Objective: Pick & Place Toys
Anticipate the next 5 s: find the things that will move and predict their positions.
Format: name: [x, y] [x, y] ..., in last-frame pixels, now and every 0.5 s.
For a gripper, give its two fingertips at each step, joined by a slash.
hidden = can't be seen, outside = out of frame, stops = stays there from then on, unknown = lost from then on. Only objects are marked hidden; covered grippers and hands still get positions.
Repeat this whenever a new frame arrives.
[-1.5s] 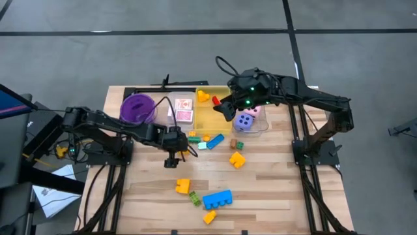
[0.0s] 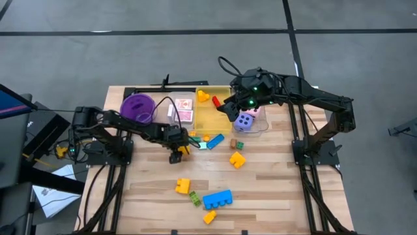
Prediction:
yellow toy block: [183, 148] [189, 146] [212, 121] [212, 110] [210, 103] [208, 103] [207, 104] stops
robot's left gripper: [182, 144]/[183, 153] [189, 141]/[190, 151] [212, 115]/[216, 126] [212, 97]/[218, 105] [205, 103]/[212, 110] [202, 103]/[210, 109] [201, 102]/[209, 108] [201, 99]/[210, 106] [203, 103]/[206, 115] [170, 122]/[177, 134] [164, 131]/[179, 136]
robot's right gripper: [218, 108]/[224, 102] [218, 109]/[224, 102] [226, 101]/[232, 96] [234, 93]/[238, 88] [233, 95]/[237, 90] stops

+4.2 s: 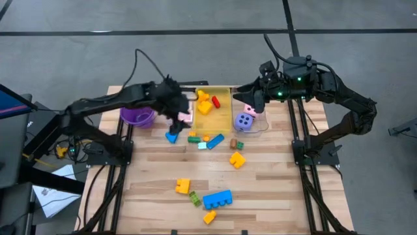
robot's left gripper: [189, 115]/[190, 128] [159, 125]/[173, 133] [162, 133]/[177, 138] [163, 134]/[177, 138] [163, 134]/[177, 138] [163, 132]/[177, 136] [165, 133]/[178, 136] [164, 134]/[178, 138] [166, 135]/[178, 138] [167, 135]/[177, 138] [169, 139]/[178, 142]

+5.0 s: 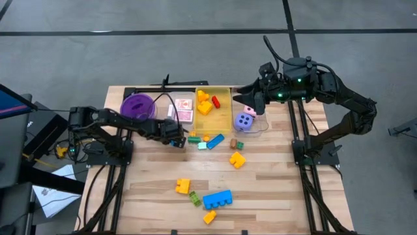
small blue toy block: [174, 138] [183, 142] [193, 141] [206, 118] [217, 115] [213, 120] [208, 120] stops
robot's left gripper: [169, 139]/[178, 142] [176, 149]/[184, 153] [193, 139]/[197, 142] [205, 116]/[208, 118] [216, 110]/[222, 117] [207, 115]/[214, 122] [201, 116]/[211, 120] [198, 117]/[208, 119] stops

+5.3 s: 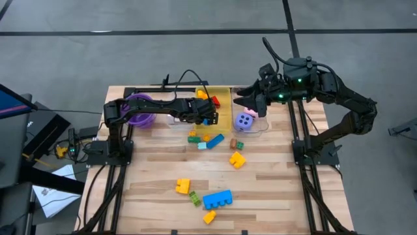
robot's left gripper: [200, 119]/[211, 120] [200, 117]/[211, 119] [202, 113]/[214, 116] [210, 118]/[215, 131] [197, 133]/[199, 151] [196, 151]/[196, 171] [207, 167]/[211, 186] [218, 190]/[221, 210] [217, 192]/[220, 210] [215, 194]/[217, 212] [214, 197]/[215, 214]
robot's right gripper: [234, 101]/[237, 94] [234, 101]/[237, 94] [234, 101]/[237, 94] [234, 102]/[237, 95] [234, 102]/[237, 95] [234, 102]/[237, 95] [242, 118]/[245, 110] [247, 130]/[248, 120] [249, 138]/[248, 127] [250, 142]/[249, 132] [250, 142]/[249, 131]

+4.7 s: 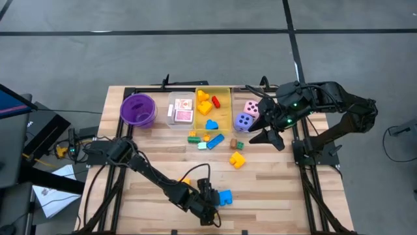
large long blue toy block: [218, 199] [218, 199] [218, 199] [218, 198] [215, 194] [214, 191] [215, 191] [216, 191] [217, 176] [220, 142] [222, 108]
robot's left gripper: [216, 194]/[217, 212] [214, 196]/[216, 214] [214, 195]/[216, 212] [213, 194]/[216, 211] [213, 192]/[216, 209] [209, 188]/[213, 204] [209, 185]/[215, 200] [210, 188]/[215, 197] [218, 179]/[221, 184] [227, 140]/[232, 142] [223, 110]/[227, 110]
robot's right gripper: [250, 142]/[249, 132] [250, 142]/[249, 132] [250, 142]/[249, 132] [251, 146]/[249, 135] [251, 145]/[249, 135] [251, 146]/[249, 135] [251, 146]/[249, 135] [251, 146]/[249, 135] [257, 147]/[254, 136] [264, 144]/[262, 133] [265, 149]/[263, 137]

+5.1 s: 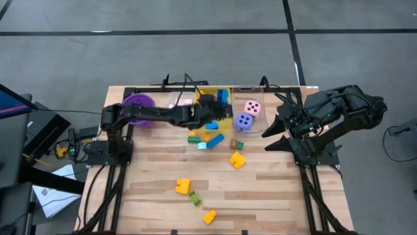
robot's left gripper: [221, 105]/[225, 104] [221, 101]/[225, 99] [219, 100]/[223, 99] [224, 100]/[228, 99] [219, 99]/[224, 99] [221, 103]/[226, 102] [221, 103]/[226, 102] [223, 102]/[229, 101] [223, 103]/[229, 101] [223, 100]/[230, 99] [217, 96]/[224, 95]
robot's right gripper: [265, 149]/[262, 137] [263, 146]/[260, 134] [260, 140]/[258, 129] [258, 134]/[257, 124] stops

